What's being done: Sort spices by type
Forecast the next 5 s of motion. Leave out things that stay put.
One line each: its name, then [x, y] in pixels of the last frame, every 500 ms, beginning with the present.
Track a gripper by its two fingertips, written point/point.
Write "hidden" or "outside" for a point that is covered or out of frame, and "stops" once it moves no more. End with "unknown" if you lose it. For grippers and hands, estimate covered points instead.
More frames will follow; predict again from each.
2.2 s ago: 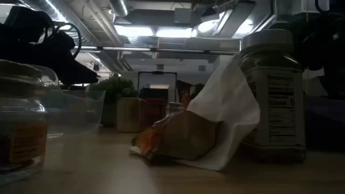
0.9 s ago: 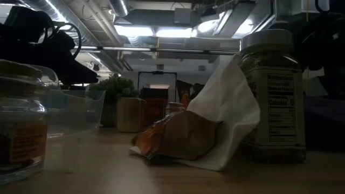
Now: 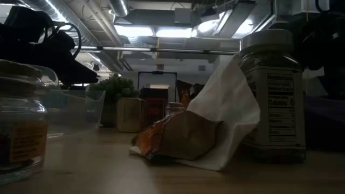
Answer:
robot's right gripper: [272, 58]/[267, 63] [267, 35]/[265, 44] [277, 32]/[273, 40] [263, 35]/[260, 41] [252, 74]/[249, 73] [243, 91]/[243, 90] [236, 99]/[237, 100] [229, 108]/[230, 107] [229, 107]/[229, 107] [213, 69]/[213, 70] [209, 64]/[211, 64]

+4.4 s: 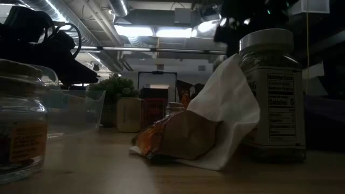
robot's right gripper: [217, 79]/[216, 80] [207, 59]/[210, 59] [207, 92]/[210, 92] [202, 109]/[206, 108] [205, 110]/[211, 108] [213, 96]/[217, 95] [235, 84]/[240, 85] [244, 72]/[248, 75] [269, 61]/[262, 65] [291, 79]/[281, 75] [297, 99]/[283, 91]

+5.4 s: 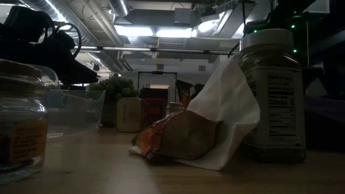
robot's left gripper: [97, 82]/[96, 77] [97, 82]/[96, 77] [97, 82]/[96, 77] [97, 82]/[96, 77] [97, 82]/[96, 77] [97, 82]/[96, 77] [97, 82]/[96, 77] [97, 82]/[96, 77] [97, 82]/[96, 77] [100, 71]/[99, 65] [89, 55]/[92, 50]
robot's right gripper: [294, 104]/[282, 99] [292, 106]/[282, 101] [293, 116]/[285, 112] [290, 113]/[287, 113] [270, 76]/[268, 78] [248, 72]/[247, 72] [246, 103]/[246, 102] [244, 109]/[244, 108] stops

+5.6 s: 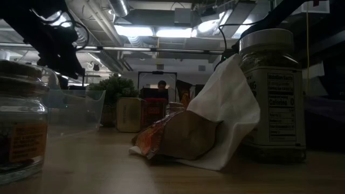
robot's left gripper: [78, 79]/[84, 76] [77, 86]/[84, 86] [79, 86]/[86, 85] [80, 85]/[87, 84] [81, 80]/[88, 79] [80, 85]/[87, 84] [80, 85]/[88, 84] [79, 84]/[87, 84] [75, 89]/[83, 90] [74, 91]/[82, 91] [76, 95]/[81, 95]

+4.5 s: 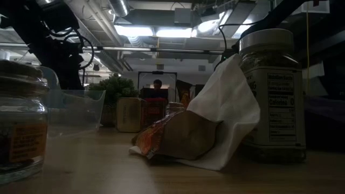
robot's left gripper: [74, 91]/[82, 91] [76, 95]/[81, 95] [81, 89]/[86, 90] [86, 81]/[91, 81] [86, 81]/[91, 81] [70, 92]/[77, 92] [71, 97]/[78, 98] [64, 110]/[76, 112] [64, 118]/[73, 121] [70, 109]/[77, 110] [93, 72]/[99, 69]
robot's right gripper: [243, 109]/[243, 107] [243, 109]/[243, 107] [244, 109]/[243, 107] [244, 109]/[243, 107] [244, 109]/[243, 107] [244, 109]/[243, 107] [242, 106]/[242, 104] [239, 97]/[240, 96] [239, 91]/[240, 89] [238, 78]/[239, 78] [224, 66]/[224, 70]

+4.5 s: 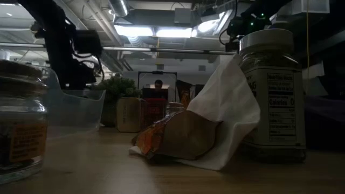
small jar of brown spice: hidden hidden hidden [147, 50] [153, 63] [158, 76] [158, 85] [156, 94] [155, 100] stops
robot's left gripper: [70, 109]/[77, 110] [93, 72]/[99, 69] [132, 44]/[136, 39] [154, 58]/[159, 55] [159, 77]/[163, 77] [158, 81]/[163, 80] [156, 82]/[161, 82] [148, 89]/[153, 89] [146, 99]/[151, 99] stops
robot's right gripper: [238, 78]/[239, 78] [224, 66]/[224, 70] [192, 35]/[192, 42] [170, 52]/[173, 55] [164, 70]/[169, 72] [162, 67]/[166, 70] [161, 65]/[164, 67] [165, 66]/[169, 67] stops

